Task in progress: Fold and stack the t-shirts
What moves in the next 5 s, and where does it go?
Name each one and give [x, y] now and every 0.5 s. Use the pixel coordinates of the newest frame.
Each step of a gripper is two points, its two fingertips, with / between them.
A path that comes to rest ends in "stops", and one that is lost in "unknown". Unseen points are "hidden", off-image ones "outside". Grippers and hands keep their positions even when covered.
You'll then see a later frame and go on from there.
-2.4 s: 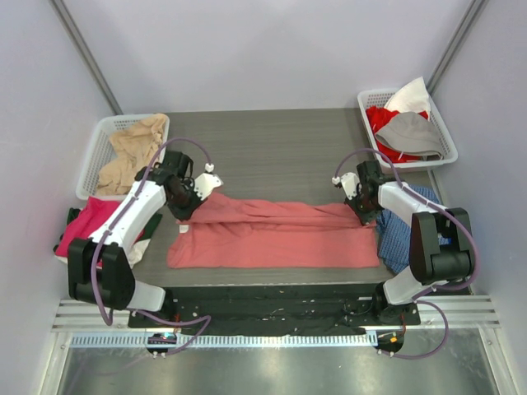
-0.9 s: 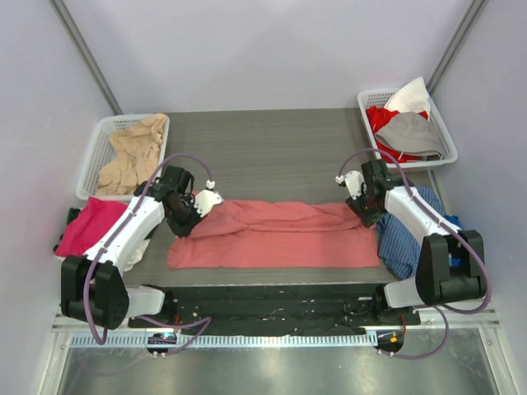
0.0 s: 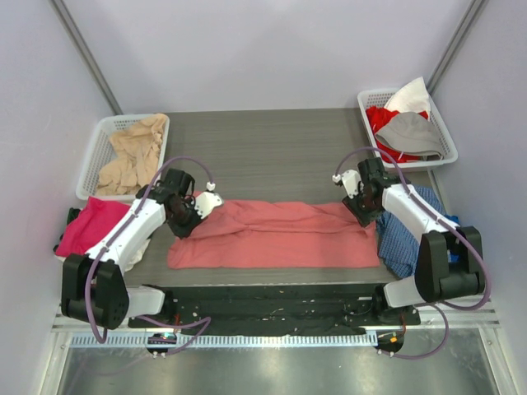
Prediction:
robot's left gripper: [188, 235]/[188, 235] [189, 235]/[189, 235] [188, 236]/[188, 236] [188, 242]/[188, 242] [183, 252]/[184, 254] [183, 234]/[192, 247] [210, 218]/[217, 230] [217, 222]/[222, 232] [222, 226]/[226, 233] [227, 239]/[227, 239] [227, 251]/[227, 251]
robot's right gripper: [361, 224]/[369, 218] [360, 230]/[366, 224] [360, 244]/[366, 238] [360, 244]/[366, 239] [362, 243]/[367, 237] [364, 234]/[370, 229] stops

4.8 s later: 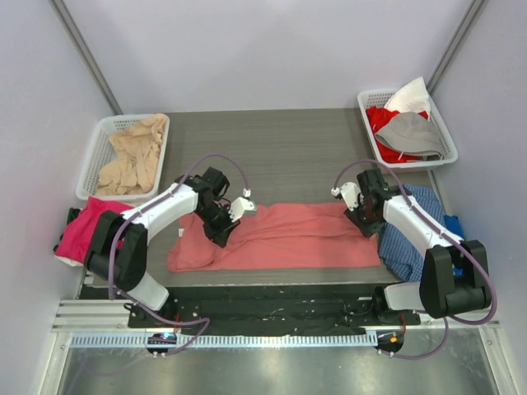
salmon pink t-shirt: [273, 236] [273, 236] [273, 236] [273, 236] [273, 236] [273, 236] [274, 228] [280, 210] [280, 199] [271, 195] [270, 195]
robot's left gripper: [225, 246]/[225, 246] [230, 258]/[231, 263] [216, 230]/[222, 246] [203, 217]/[212, 232] [201, 216]/[210, 230] [198, 215]/[207, 228] [203, 202]/[212, 215] [223, 166]/[232, 178] [227, 142]/[236, 153] [231, 134]/[239, 146] [247, 128]/[253, 140]
robot's right gripper: [365, 235]/[370, 231] [365, 235]/[369, 231] [356, 228]/[372, 212] [344, 222]/[359, 206] [341, 233]/[354, 216] [340, 235]/[354, 218] [339, 237]/[350, 218] [339, 237]/[346, 217] [325, 229]/[332, 209] [300, 236]/[305, 216] [283, 249]/[287, 227]

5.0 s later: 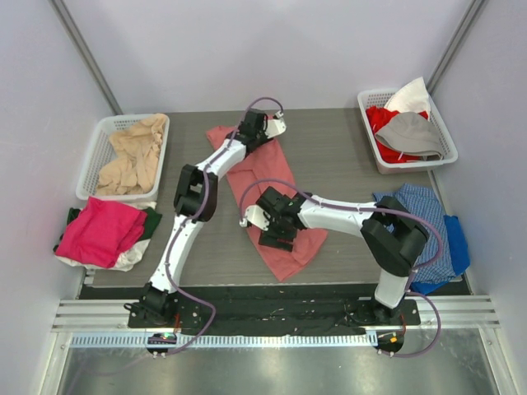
robot's left gripper: [247, 128]/[253, 140] [266, 124]/[271, 135] [267, 118]/[273, 130] [264, 120]/[270, 132] [253, 127]/[261, 140] [252, 190]/[259, 205] [249, 223]/[257, 237] [245, 242]/[253, 255] [252, 259]/[260, 270] [247, 251]/[256, 261] [251, 243]/[259, 253]
robot's right gripper: [283, 249]/[287, 227] [273, 249]/[276, 227] [269, 250]/[273, 228] [266, 257]/[268, 234] [280, 241]/[286, 216] [308, 246]/[317, 225] [313, 245]/[322, 225] [315, 253]/[322, 234] [320, 239]/[330, 223] stops

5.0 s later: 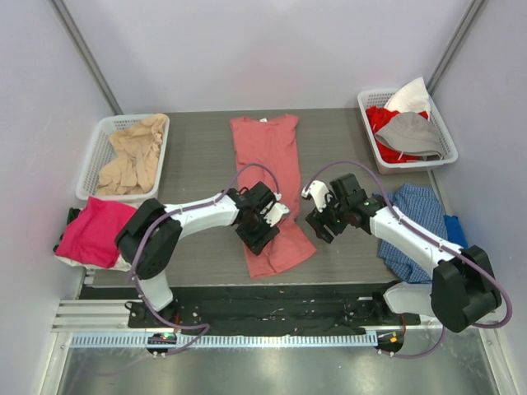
robot's left gripper: [251, 244]/[259, 254] [247, 236]/[254, 246] [237, 223]/[245, 233] [233, 214]/[242, 226] [226, 232]/[235, 241] [221, 238]/[231, 244] [221, 244]/[231, 247] [222, 247]/[232, 249] [223, 247]/[233, 249] [226, 248]/[234, 249] [232, 250]/[232, 250]
robot's right gripper: [318, 235]/[329, 220] [318, 235]/[329, 219] [315, 234]/[326, 218] [306, 243]/[315, 226] [297, 253]/[303, 237] [293, 257]/[299, 240] [292, 257]/[298, 240] [290, 259]/[295, 242] [287, 260]/[291, 245] [287, 257]/[290, 246] [288, 250]/[288, 250]

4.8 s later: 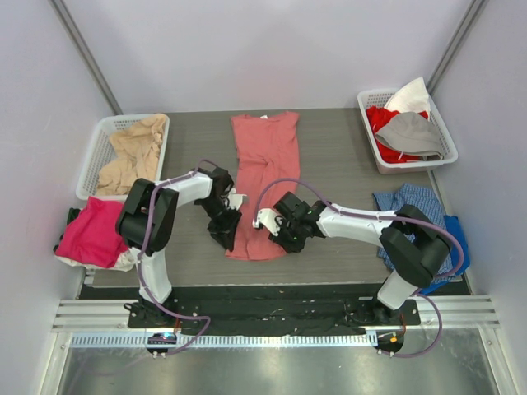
salmon pink t-shirt: [264, 187] [264, 188] [266, 189] [266, 174] [267, 170] [266, 166] [266, 164] stops
robot's left gripper: [230, 250]/[233, 250] [232, 250]/[232, 250] [235, 248]/[235, 248] [233, 224]/[233, 224] [243, 191]/[243, 191] [244, 180]/[244, 180] [244, 177]/[244, 177] [244, 172]/[245, 172] [241, 168]/[245, 169] [238, 157]/[242, 158] [234, 161]/[239, 163]
robot's right gripper: [287, 251]/[288, 248] [292, 254]/[292, 254] [296, 259]/[296, 259] [302, 226]/[302, 226] [298, 202]/[298, 202] [293, 181]/[293, 181] [292, 174]/[292, 174] [294, 164]/[294, 164] [293, 172]/[297, 165] [291, 160]/[298, 150] [297, 165]/[304, 155]

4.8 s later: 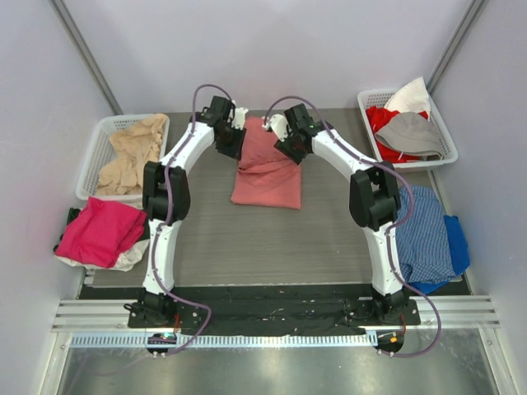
robot's left gripper: [236, 157]/[241, 158] [232, 163]/[237, 165] [242, 176]/[246, 178] [248, 173]/[252, 175] [248, 168]/[252, 170] [247, 154]/[252, 156] [239, 149]/[243, 151] [230, 152]/[237, 155] [226, 180]/[232, 183] [231, 193]/[236, 196] [233, 200]/[238, 203]
robot's right gripper: [294, 160]/[301, 150] [298, 167]/[305, 157] [299, 172]/[306, 162] [299, 170]/[306, 160] [300, 172]/[307, 162] [300, 172]/[307, 162] [301, 169]/[309, 159] [301, 181]/[310, 169] [300, 209]/[309, 197] [294, 214]/[302, 202] [293, 214]/[301, 201]

